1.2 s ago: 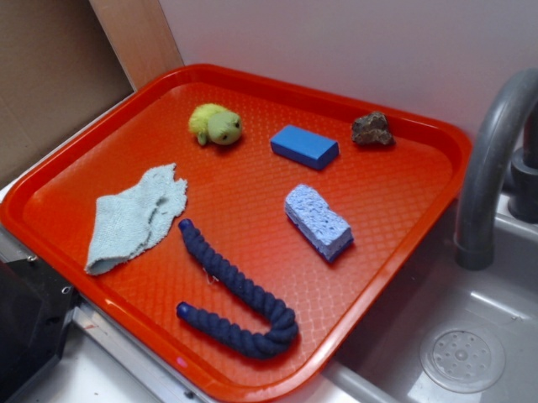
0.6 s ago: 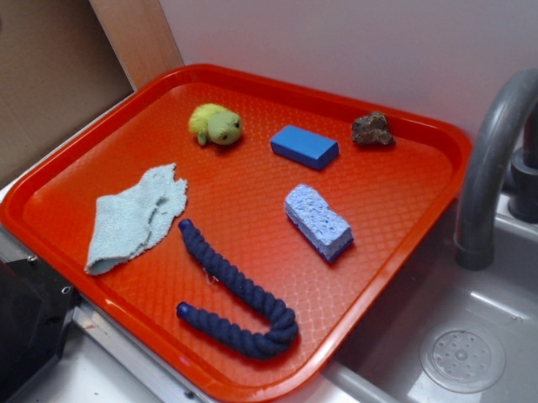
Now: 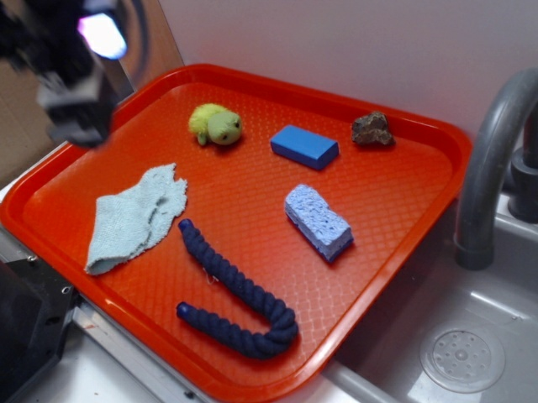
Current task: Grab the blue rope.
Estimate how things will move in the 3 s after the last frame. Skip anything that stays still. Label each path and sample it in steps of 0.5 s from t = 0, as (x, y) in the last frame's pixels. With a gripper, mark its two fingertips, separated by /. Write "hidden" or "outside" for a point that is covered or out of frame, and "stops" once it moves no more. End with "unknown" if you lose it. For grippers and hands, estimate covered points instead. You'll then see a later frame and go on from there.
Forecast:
dark blue rope: (245, 304) (245, 304) (245, 304) (248, 304) (253, 270) (258, 227) (235, 148)
robot's right gripper: (138, 69)/(118, 138) (220, 169)/(164, 232) (247, 215)/(196, 270) (262, 244)/(210, 293) (257, 252)/(224, 287) (223, 233)/(212, 260) (170, 113)/(177, 135)

